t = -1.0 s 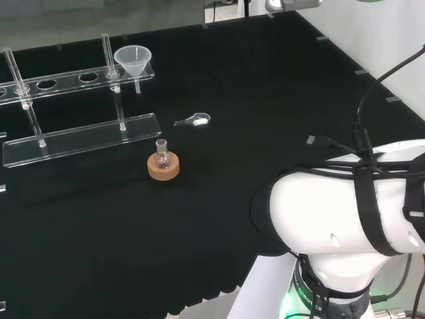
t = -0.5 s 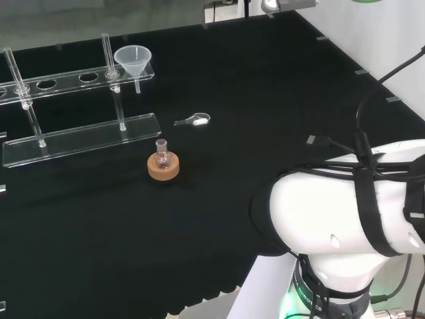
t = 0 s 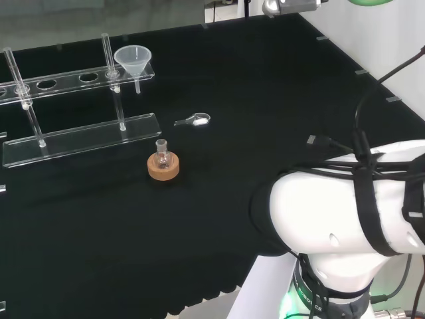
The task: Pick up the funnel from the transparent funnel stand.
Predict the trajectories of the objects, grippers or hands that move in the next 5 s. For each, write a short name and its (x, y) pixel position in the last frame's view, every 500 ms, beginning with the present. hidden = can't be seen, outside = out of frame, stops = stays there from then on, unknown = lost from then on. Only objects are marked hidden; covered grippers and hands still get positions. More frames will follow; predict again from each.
robot's hand: outside outside outside outside (157, 11) (140, 29) (119, 49) (120, 56) (123, 58) (131, 58) (138, 63)

